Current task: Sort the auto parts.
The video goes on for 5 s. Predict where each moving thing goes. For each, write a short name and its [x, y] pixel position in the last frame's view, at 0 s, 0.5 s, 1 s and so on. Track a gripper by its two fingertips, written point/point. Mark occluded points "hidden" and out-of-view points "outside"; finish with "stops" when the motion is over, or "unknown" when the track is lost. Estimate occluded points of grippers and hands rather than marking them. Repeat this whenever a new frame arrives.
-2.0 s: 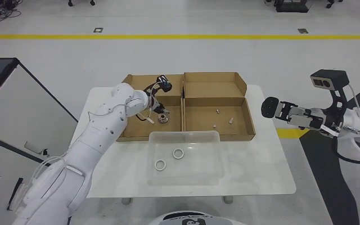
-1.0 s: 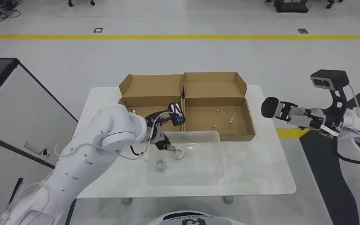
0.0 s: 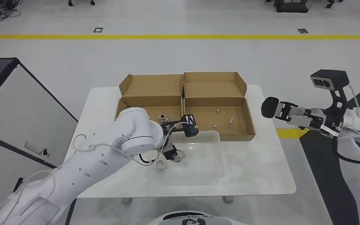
robot's left gripper: [169, 128]/[178, 163] [177, 132]/[182, 166] [177, 142]/[178, 162] [178, 145]/[178, 161] [179, 145]/[179, 158] [178, 145]/[178, 156] [179, 146]/[180, 159] [179, 147]/[180, 162] [179, 148]/[180, 160] [179, 148]/[180, 160] [180, 153]/[180, 154]

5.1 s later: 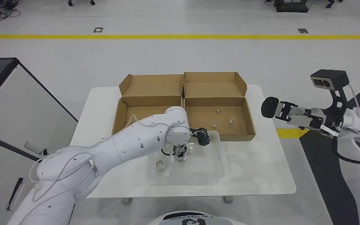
white ring: [181, 157] [184, 156] [188, 149] [177, 139] [174, 133] [170, 130] [125, 113] [80, 95] [100, 90] [95, 84] [91, 83]
robot's left gripper: [180, 153]/[180, 153] [184, 151]/[184, 151] [187, 144]/[187, 145] [177, 135]/[178, 136] [179, 129]/[179, 129] [176, 124]/[176, 124] [168, 107]/[168, 107] [103, 82]/[102, 82] [111, 76]/[110, 77] [125, 81]/[124, 82] [102, 71]/[101, 72]

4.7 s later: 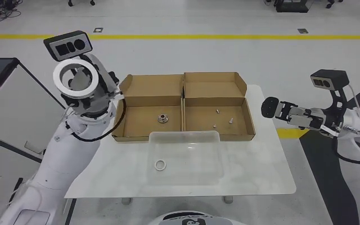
white ring: [76, 79] [101, 85] [123, 89] [133, 79] [142, 69] [150, 64] [151, 83] [151, 99] [150, 105] [149, 111] [147, 115]
robot's left gripper: [95, 69]/[93, 69] [135, 80]/[134, 80] [129, 79]/[128, 79] [122, 76]/[121, 76] [144, 69]/[143, 70] [155, 60]/[155, 60] [151, 82]/[151, 82] [150, 97]/[150, 97] [151, 108]/[151, 108] [148, 110]/[148, 110] [145, 113]/[146, 113]

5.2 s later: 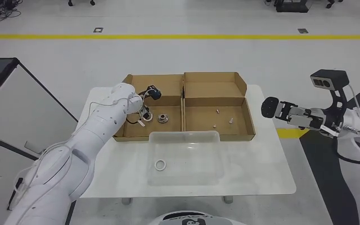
robot's left gripper: [145, 113]/[146, 115] [139, 107]/[151, 119] [135, 86]/[152, 107] [143, 92]/[156, 122] [153, 108]/[163, 141] [155, 109]/[164, 143] [163, 124]/[164, 163] [170, 136]/[163, 174] [175, 138]/[169, 174] [176, 142]/[170, 176] [176, 141]/[170, 177]

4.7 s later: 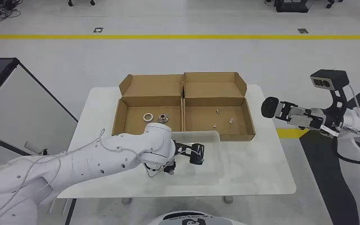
white ring: [160, 165] [160, 165] [160, 165] [160, 165] [160, 165] [166, 168] [172, 171] [172, 171] [172, 171] [175, 170] [177, 168]
robot's left gripper: [176, 142]/[170, 176] [176, 141]/[170, 176] [167, 137]/[163, 171] [165, 141]/[162, 169] [164, 143]/[162, 167] [171, 149]/[167, 171] [176, 154]/[172, 170] [175, 158]/[172, 171] [175, 160]/[172, 170] [173, 165]/[173, 166] [179, 163]/[179, 164]

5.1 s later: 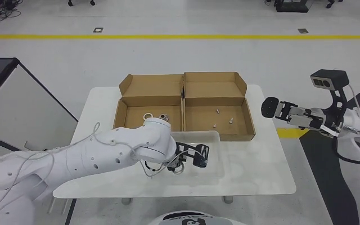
white ring: [178, 168] [171, 152] [165, 135] [168, 136] [161, 128] [135, 107] [129, 101] [124, 95] [117, 89] [109, 83] [123, 86]
robot's left gripper: [179, 162]/[179, 163] [185, 154]/[185, 155] [167, 130]/[167, 131] [172, 128]/[172, 129] [169, 117]/[169, 118] [139, 89]/[139, 91] [65, 54]/[63, 55] [87, 74]/[85, 75] [120, 76]/[120, 77] [106, 68]/[105, 69] [128, 75]/[128, 76]

